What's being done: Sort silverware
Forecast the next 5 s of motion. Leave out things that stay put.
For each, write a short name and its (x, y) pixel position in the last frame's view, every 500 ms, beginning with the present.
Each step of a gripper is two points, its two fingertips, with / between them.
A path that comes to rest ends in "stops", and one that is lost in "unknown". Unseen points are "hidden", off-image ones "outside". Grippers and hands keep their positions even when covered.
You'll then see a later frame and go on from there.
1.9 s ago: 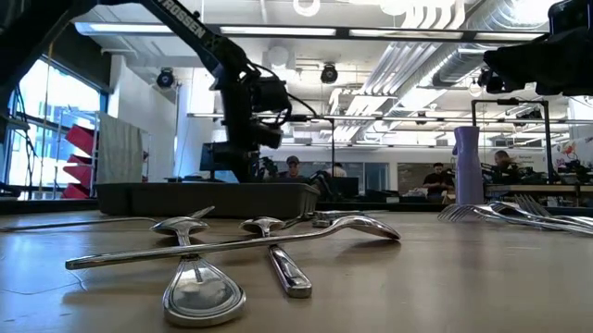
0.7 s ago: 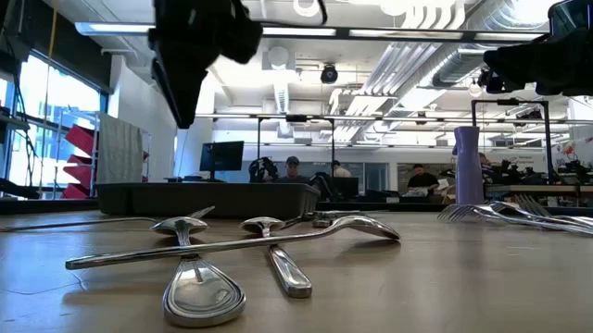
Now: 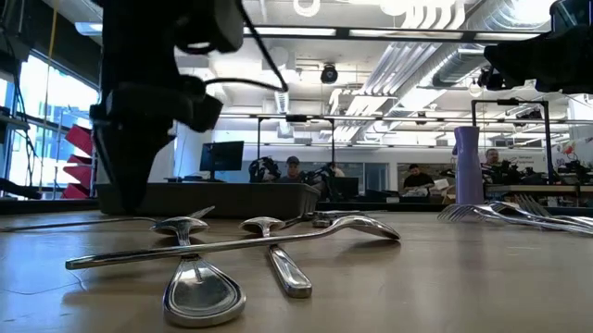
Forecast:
slender silver spoon: (107, 220) (122, 211) (222, 115) (250, 138) hidden hidden hidden hidden hidden hidden hidden
silver spoon with wide ornate handle: (193, 265) (193, 265) (193, 265) (193, 265) (193, 265) (193, 265) (193, 265) (193, 265) (193, 265) (193, 265) (148, 255)
robot's left gripper: (129, 205)/(133, 207) (137, 215)/(137, 215) (229, 119)/(229, 119) (252, 144)/(252, 144) (260, 187)/(260, 187) (254, 193)/(253, 194) (227, 156)/(231, 156) (238, 134)/(262, 127) (173, 202)/(212, 206) (174, 215)/(212, 221) (150, 230)/(165, 236)

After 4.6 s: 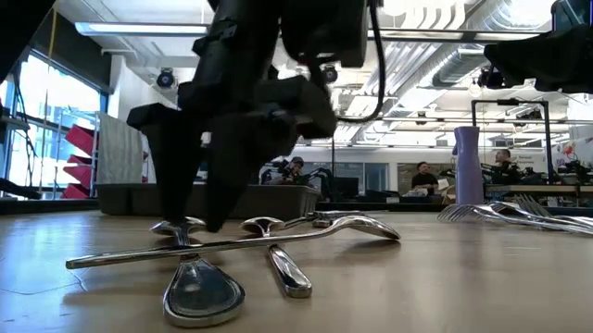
silver spoon with wide ornate handle: (193, 265) (137, 253) (82, 240) (67, 237) (66, 215) (80, 207) (101, 217) (119, 225) (119, 225) (149, 164) (216, 165)
robot's left gripper: (169, 220)/(202, 227) (157, 232)/(167, 236) (182, 202)/(187, 203) (153, 210)/(162, 222) (122, 228)/(118, 237) (193, 226)/(192, 226) (227, 216)/(222, 216) (164, 186)/(155, 190) (147, 237)/(140, 243) (158, 190)/(158, 190) (235, 167)/(235, 167)

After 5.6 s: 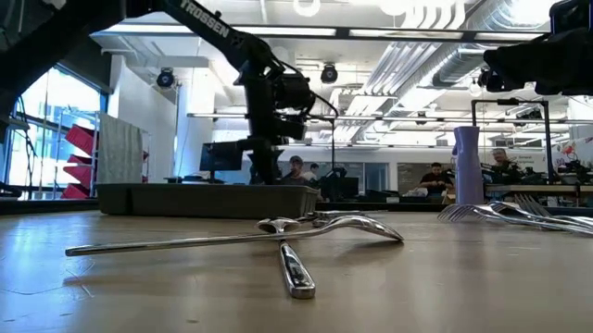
large silver spoon: (235, 239) (235, 239) (235, 239) (235, 239) (235, 239) (228, 239) (234, 235) (242, 235) (250, 236) (258, 238) (223, 232)
small silver spoon: (287, 254) (287, 254) (287, 254) (287, 254) (287, 254) (287, 254) (278, 253) (270, 253) (262, 254) (255, 254) (220, 245)
robot's left gripper: (269, 185)/(269, 185) (263, 185)/(262, 186) (235, 162)/(238, 162) (312, 138)/(322, 131) (352, 194)/(357, 191) (361, 233)/(356, 244) (321, 196)/(321, 197) (256, 171)/(255, 171) (269, 219)/(254, 218) (253, 250)/(252, 250) (232, 227)/(232, 227)

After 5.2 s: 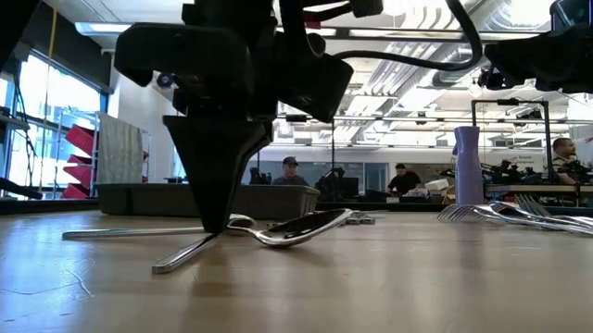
large silver spoon: (208, 230) (177, 234) (171, 235) (192, 127) (229, 164) hidden hidden hidden hidden hidden hidden
small silver spoon: (206, 241) (206, 241) (208, 244) (138, 239) (138, 239) (138, 239) (138, 239) (138, 239) (138, 239) (116, 235) (73, 226)
robot's left gripper: (215, 225)/(215, 225) (203, 221)/(195, 224) (189, 244)/(189, 245) (204, 131)/(204, 131) (249, 164)/(249, 164) (251, 192)/(251, 193) (237, 172)/(237, 172) (258, 163)/(265, 158) (246, 180)/(250, 180) (194, 215)/(193, 228) (163, 219)/(163, 220)

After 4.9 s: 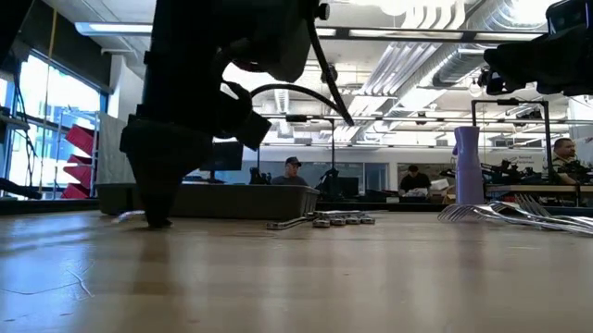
small silver spoon: (72, 227) (74, 224) (69, 224) (61, 220) (80, 216) (165, 228) (167, 228) (199, 205) hidden hidden hidden
robot's left gripper: (160, 216)/(159, 221) (227, 204)/(227, 204) (162, 197)/(159, 205) (126, 222)/(116, 233) (176, 223)/(176, 223) (282, 204)/(280, 202) (196, 218)/(188, 215) (206, 210)/(206, 211) (252, 162)/(252, 162) (253, 186)/(253, 186) (256, 182)/(255, 183)

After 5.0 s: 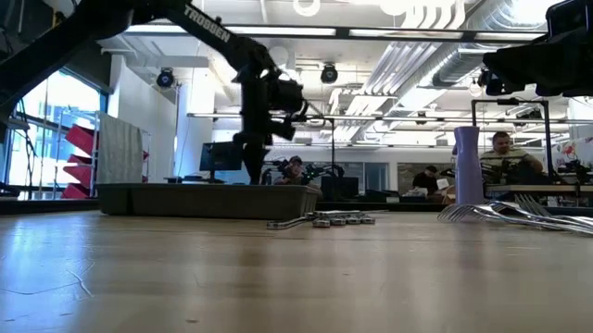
robot's left gripper: (256, 182)/(255, 183) (283, 156)/(284, 157) (326, 160)/(327, 161) (319, 163)/(320, 164) (333, 163)/(334, 164) (327, 198)/(327, 200) (325, 213)/(325, 215) (338, 205)/(338, 207) (285, 174)/(284, 174) (270, 205)/(270, 205) (272, 201)/(272, 201)
robot's right gripper: (496, 57)/(486, 60) (500, 15)/(489, 23) (472, 17)/(467, 28) (440, 108)/(442, 116) (408, 147)/(419, 161) (379, 193)/(393, 205) (372, 204)/(385, 215) (368, 206)/(379, 215) (370, 183)/(378, 188) stops

